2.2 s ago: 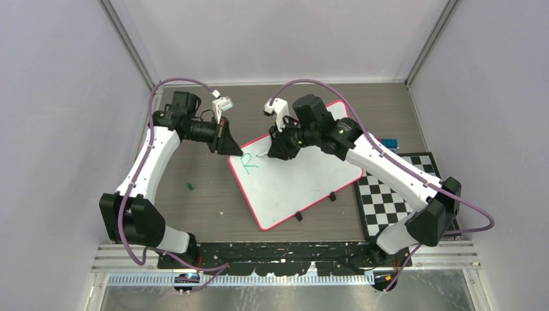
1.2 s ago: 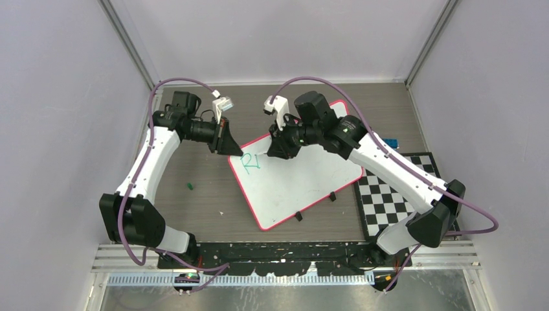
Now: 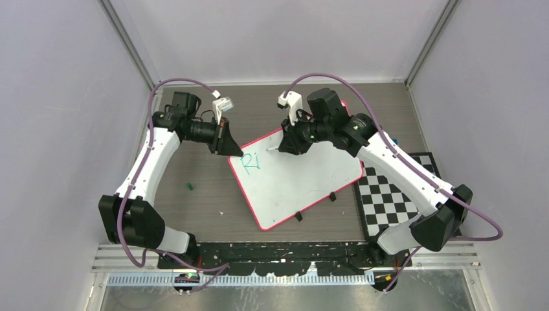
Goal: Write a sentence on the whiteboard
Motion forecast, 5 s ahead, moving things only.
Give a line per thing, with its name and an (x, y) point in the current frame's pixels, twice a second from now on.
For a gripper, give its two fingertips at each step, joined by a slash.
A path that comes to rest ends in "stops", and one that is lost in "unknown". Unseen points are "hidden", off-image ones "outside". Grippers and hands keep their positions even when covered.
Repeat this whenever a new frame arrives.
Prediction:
white marker pen: (279, 148) (275, 151) (274, 154) (275, 157) (277, 160) (276, 161) (279, 157) (283, 152) (283, 151) (281, 151) (284, 157)
robot's right gripper: (280, 148)/(282, 146) (277, 151)/(279, 149) (273, 154)/(275, 152) (278, 154)/(280, 152) (279, 160)/(281, 158) (277, 160)/(279, 158) (281, 155)/(283, 153) (284, 152)/(286, 150) (286, 146)/(287, 144) (281, 151)/(282, 149) (285, 158)/(287, 156)

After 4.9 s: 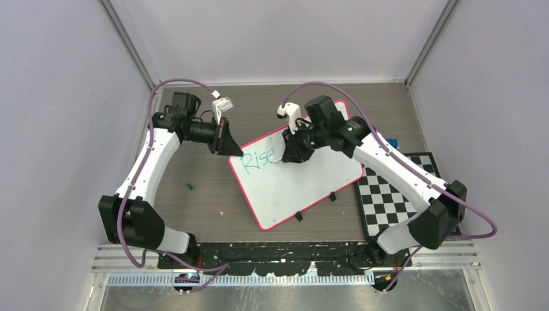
white marker pen: (283, 158) (288, 157) (292, 155) (293, 151) (291, 155) (295, 153) (301, 146) (303, 142) stops
robot's right gripper: (284, 159)/(286, 157) (289, 158)/(290, 156) (297, 153)/(299, 151) (294, 151)/(296, 149) (290, 157)/(292, 155) (297, 152)/(299, 150) (303, 148)/(305, 147) (305, 144)/(307, 142) (301, 140)/(303, 139) (301, 140)/(303, 139) (297, 145)/(299, 143)

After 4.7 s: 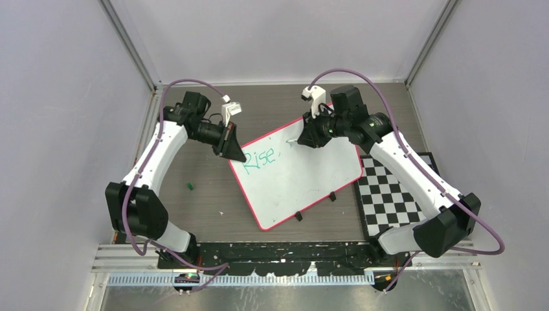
white marker pen: (298, 140) (300, 142) (302, 145) (298, 153) (300, 145) (304, 135) (306, 144) (306, 143) (307, 141) (310, 143) (310, 137)
robot's right gripper: (299, 142)/(301, 140) (299, 145)/(301, 143) (306, 144)/(308, 142) (296, 157)/(298, 155) (307, 139)/(309, 137) (304, 135)/(306, 133) (307, 145)/(309, 143) (307, 142)/(309, 140) (309, 140)/(311, 139) (311, 145)/(313, 143) (311, 138)/(313, 136)

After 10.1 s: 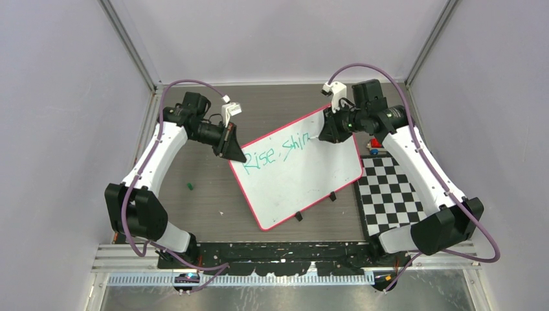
white marker pen: (320, 137) (322, 132) (324, 127) (325, 137) (317, 147) (307, 157) (297, 165) (281, 179) (274, 184) stops
robot's right gripper: (321, 137)/(323, 136) (326, 134)/(328, 132) (324, 128)/(327, 126) (324, 138)/(326, 137) (331, 139)/(333, 137) (314, 139)/(316, 137) (298, 166)/(300, 164) (282, 177)/(284, 175) (275, 186)/(276, 183) (270, 184)/(271, 181) (270, 184)/(271, 181)

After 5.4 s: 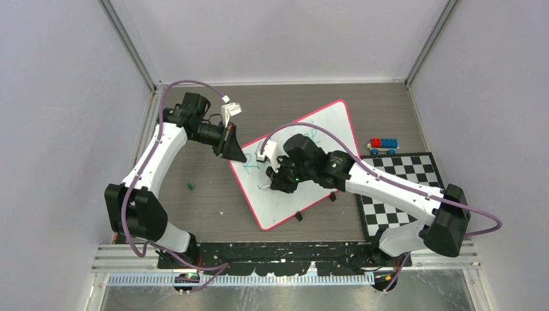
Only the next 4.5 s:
robot's right gripper: (272, 186)/(273, 183) (273, 178)/(274, 175) (274, 183)/(275, 180) (272, 197)/(273, 194) (273, 187)/(275, 184) (278, 184)/(280, 181) (277, 185)/(278, 182) (280, 188)/(281, 185) (280, 184)/(281, 181) (278, 182)/(280, 179)

